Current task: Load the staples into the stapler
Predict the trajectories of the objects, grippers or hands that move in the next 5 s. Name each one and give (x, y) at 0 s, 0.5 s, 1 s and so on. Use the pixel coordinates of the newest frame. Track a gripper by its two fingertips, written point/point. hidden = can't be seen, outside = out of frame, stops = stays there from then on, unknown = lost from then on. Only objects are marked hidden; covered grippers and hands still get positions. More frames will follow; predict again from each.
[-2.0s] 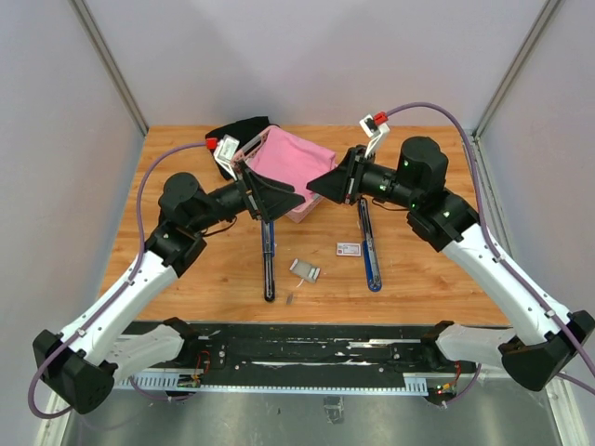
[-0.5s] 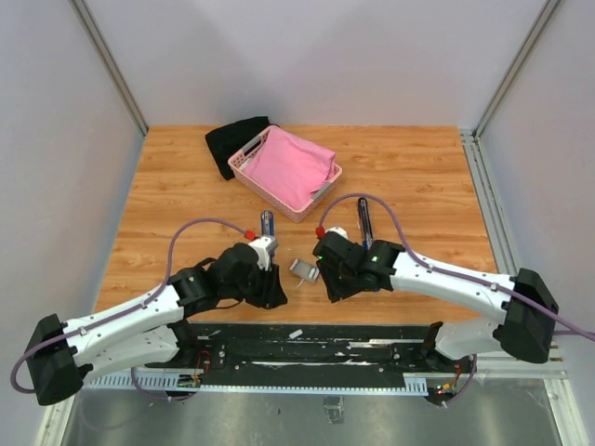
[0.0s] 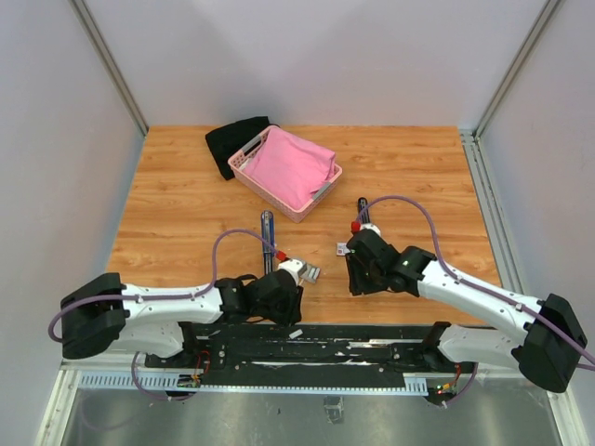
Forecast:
silver staple strip: (296, 334) hidden hidden hidden hidden hidden hidden (289, 295) hidden hidden hidden
robot's left gripper: (293, 313)/(301, 317) (300, 328)/(304, 331) (292, 327)/(298, 331) (298, 328)/(300, 330) (305, 309)/(307, 310) (303, 268)/(305, 268) (290, 283)/(292, 284) (286, 287)/(297, 290) (282, 293)/(293, 296) (287, 294)/(290, 295) (301, 253)/(304, 253)
robot's right gripper: (352, 288)/(364, 285) (350, 293)/(362, 291) (351, 296)/(362, 294) (351, 298)/(362, 296) (349, 271)/(361, 270) (358, 257)/(371, 257) (353, 268)/(365, 269) (351, 269)/(362, 269) (350, 268)/(361, 269) (348, 266)/(360, 266) (331, 231)/(342, 231)

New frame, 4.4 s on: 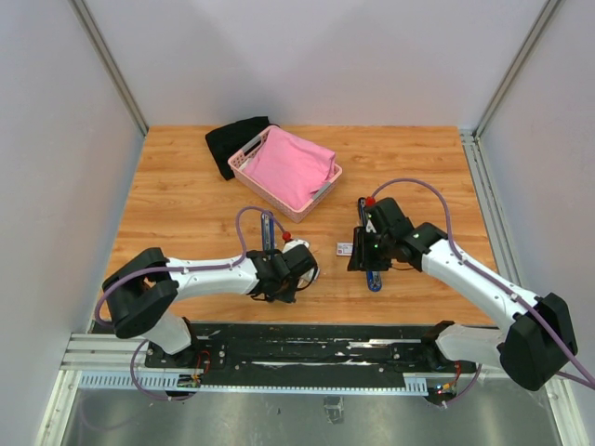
silver staple strip: hidden hidden hidden (319, 227) (320, 227) (320, 226) (319, 224) (322, 228) (331, 236) (337, 242) (341, 246)
robot's left gripper: (286, 294)/(290, 295) (300, 258)/(303, 258) (309, 235)/(312, 235) (316, 234)/(317, 234) (318, 233)/(319, 233) (318, 231)/(319, 231) (318, 230)/(319, 229) (291, 227)/(302, 221) (258, 257)/(280, 248) (256, 237)/(275, 233) (265, 224)/(268, 223)
robot's right gripper: (349, 268)/(361, 268) (333, 237)/(345, 237) (327, 220)/(334, 219) (321, 215)/(321, 214) (318, 215)/(316, 214) (318, 215)/(316, 214) (317, 216)/(316, 215) (318, 210)/(319, 210) (329, 228)/(331, 228) (334, 235)/(337, 235) (339, 237)/(342, 237)

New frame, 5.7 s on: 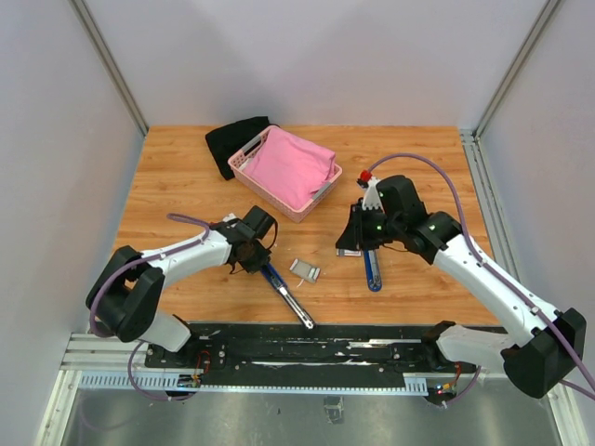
silver staple strip: (338, 252) (332, 253) (307, 255) hidden hidden hidden hidden hidden hidden hidden hidden
robot's left gripper: (262, 265)/(265, 263) (260, 271)/(274, 255) (226, 245)/(249, 225) (221, 243)/(245, 228) (224, 248)/(248, 233) stops
robot's right gripper: (338, 245)/(341, 244) (327, 245)/(331, 244) (295, 249)/(298, 247) (272, 252)/(275, 250) (265, 258)/(268, 255) (263, 259)/(266, 257) (261, 259)/(264, 256) (262, 260)/(264, 258) (263, 260)/(265, 257) (257, 253)/(259, 250) (256, 253)/(259, 250)

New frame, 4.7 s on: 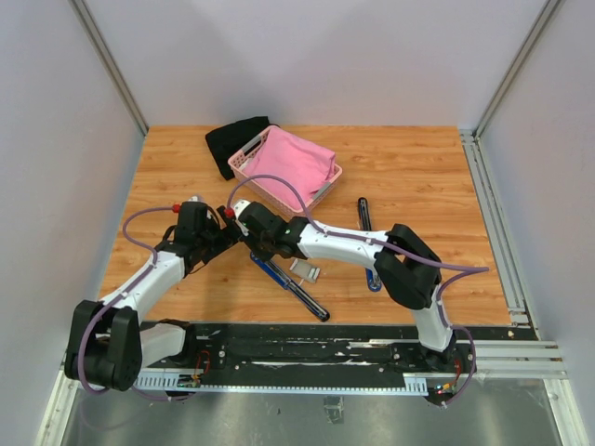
robot's left gripper: (223, 249)/(246, 234) (221, 250)/(244, 234) (221, 250)/(244, 234) (220, 250)/(244, 234) (220, 250)/(243, 234) (223, 251)/(247, 236) (229, 240)/(251, 230) (293, 249)/(306, 249) (304, 264)/(311, 265) (304, 270)/(310, 271) (309, 273)/(310, 273)
robot's right gripper: (256, 253)/(259, 250) (256, 252)/(259, 250) (256, 252)/(259, 249) (256, 252)/(259, 249) (256, 253)/(260, 248) (258, 251)/(265, 244) (321, 245)/(329, 242) (351, 259)/(358, 259) (357, 260)/(364, 260) stops

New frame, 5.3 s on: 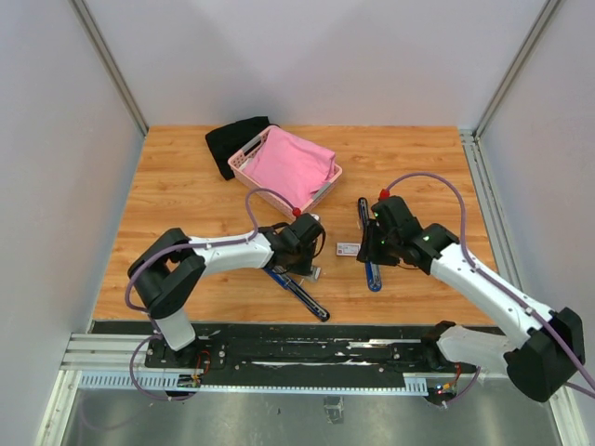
silver staple strip: (311, 273) (310, 235) (317, 221) (324, 218) (325, 215) (324, 213) (323, 212) hidden hidden hidden hidden
robot's left gripper: (308, 271)/(308, 271) (304, 235)/(305, 235) (316, 224)/(316, 224) (325, 218)/(325, 218) (324, 213)/(324, 213) (323, 210)/(323, 210) (280, 205)/(291, 203) (248, 249)/(264, 237) (240, 258)/(256, 245) stops
robot's right gripper: (359, 257)/(372, 258) (346, 228)/(356, 229) (330, 210)/(333, 207) (321, 209)/(321, 207) (321, 202)/(320, 201) (321, 202)/(321, 201) (319, 204)/(320, 203) (294, 254)/(297, 252) (274, 258)/(277, 255) (268, 259)/(271, 256) (265, 260)/(268, 258)

